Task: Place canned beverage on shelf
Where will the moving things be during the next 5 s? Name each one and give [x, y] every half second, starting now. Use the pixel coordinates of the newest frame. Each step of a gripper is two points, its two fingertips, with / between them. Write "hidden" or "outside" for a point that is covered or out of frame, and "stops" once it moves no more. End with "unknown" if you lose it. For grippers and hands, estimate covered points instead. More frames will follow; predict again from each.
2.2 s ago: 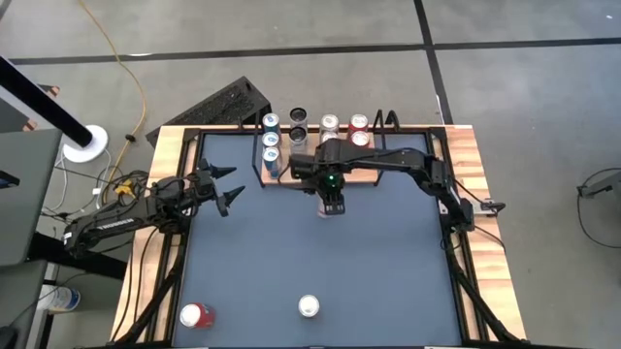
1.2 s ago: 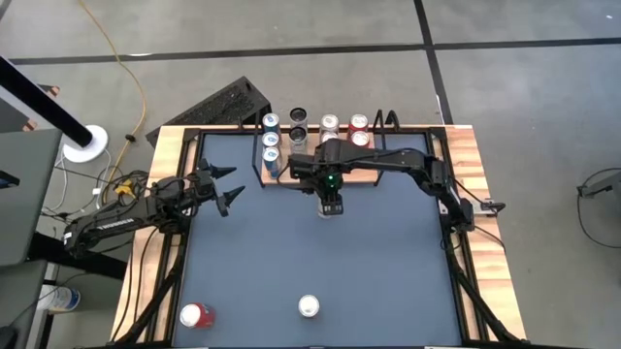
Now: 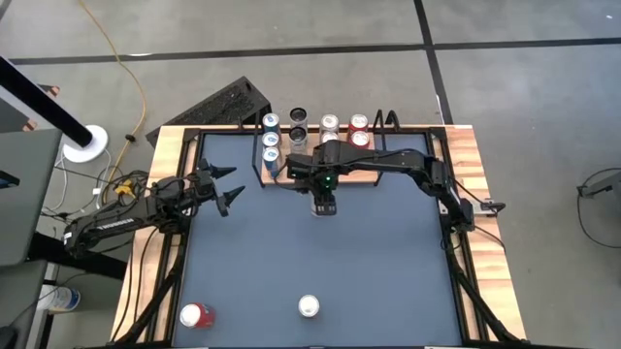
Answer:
robot's right gripper: [323, 202]/[322, 185] [319, 201]/[321, 185] [320, 205]/[321, 182] [336, 205]/[335, 181] [344, 218]/[344, 193] [329, 208]/[329, 182] [318, 205]/[314, 181] [315, 204]/[312, 182] [314, 202]/[312, 185] [309, 194]/[316, 182] [310, 195]/[318, 183]

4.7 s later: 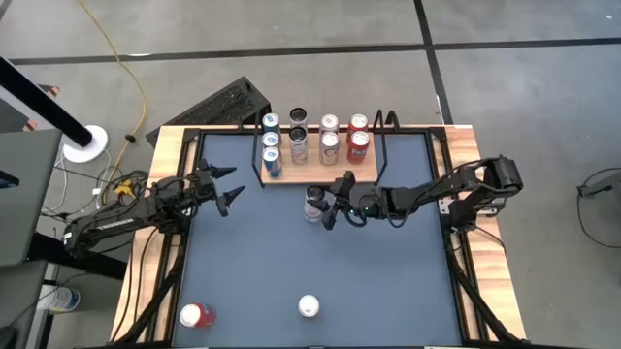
silver can with black top: [313, 204] [315, 196] [300, 176] [295, 168] [296, 164] stops
robot's right gripper: [310, 197]/[317, 185] [311, 193]/[318, 181] [294, 175]/[302, 161] [289, 165]/[296, 152] [290, 160]/[298, 148] [291, 160]/[298, 148] [291, 161]/[299, 147] [292, 162]/[301, 146] [297, 161]/[306, 145] [299, 193]/[306, 174] [316, 298]/[312, 273]

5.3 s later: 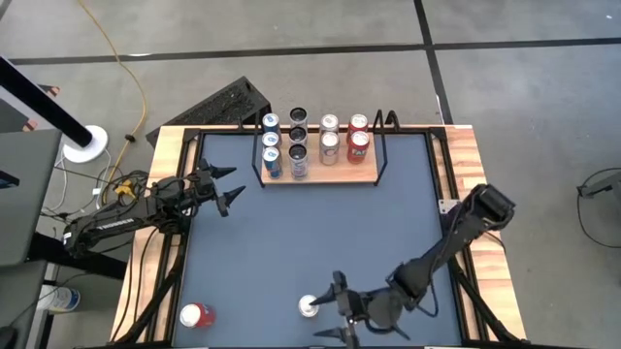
silver can with white top: [309, 306] [309, 306] [309, 306] [309, 306] [309, 306] [309, 306] [312, 293] [316, 259] [323, 210] [329, 181] [323, 174]
robot's right gripper: [315, 334]/[310, 306] [321, 334]/[324, 303] [301, 315]/[309, 286] [304, 314]/[312, 284] [302, 322]/[309, 292] [302, 317]/[310, 289] [304, 312]/[308, 291] [313, 263]/[317, 244] [319, 218]/[320, 200] [326, 183]/[329, 166] [317, 176]/[320, 158]

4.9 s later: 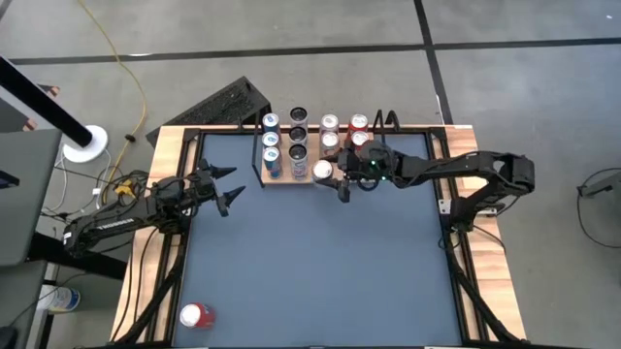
robot's right gripper: [317, 178]/[320, 160] [317, 170]/[322, 154] [316, 171]/[321, 155] [318, 169]/[324, 154] [318, 170]/[325, 154] [320, 167]/[328, 151] [319, 167]/[329, 149] [314, 170]/[322, 149] [321, 151]/[331, 135] [340, 135]/[340, 134] [339, 138]/[339, 138]

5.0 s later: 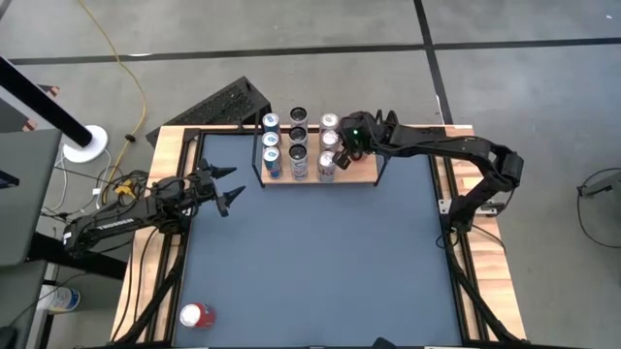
robot's left gripper: [237, 169]/[245, 186] [237, 169]/[245, 186] [237, 169]/[245, 186] [237, 169]/[245, 186] [237, 169]/[245, 186] [237, 169]/[245, 186] [235, 209]/[221, 225] [242, 258]/[223, 278] [245, 287]/[228, 305] [211, 286]/[205, 312] [198, 300]/[194, 326]
robot's right gripper: [339, 138]/[339, 138] [338, 138]/[338, 138] [328, 171]/[328, 171] [330, 170]/[330, 170] [329, 168]/[329, 168] [322, 198]/[322, 198] [322, 233]/[322, 233] [321, 239]/[321, 239] [320, 240]/[320, 240] [320, 238]/[320, 238] [317, 225]/[317, 225]

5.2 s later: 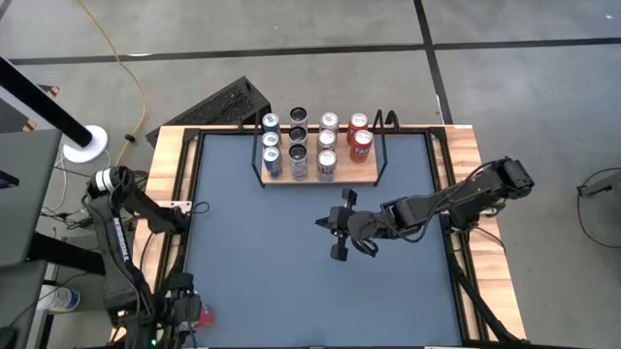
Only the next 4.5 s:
red soda can: [197, 315] [198, 315] [219, 297] [254, 268] [290, 239] [309, 228] [317, 231] [325, 233] stops
robot's left gripper: [201, 307]/[195, 334] [198, 304]/[194, 329] [208, 301]/[204, 326] [236, 291]/[230, 312] [294, 235]/[287, 255] [320, 213]/[313, 231] [333, 225]/[323, 242] [333, 222]/[322, 242] [317, 208]/[310, 231] [304, 230]/[302, 240]
robot's right gripper: [317, 222]/[317, 222] [317, 228]/[317, 228] [324, 250]/[324, 250] [340, 270]/[340, 270] [362, 261]/[362, 261] [369, 236]/[369, 236] [370, 240]/[370, 240] [372, 246]/[372, 246] [371, 242]/[371, 242] [358, 245]/[358, 245]

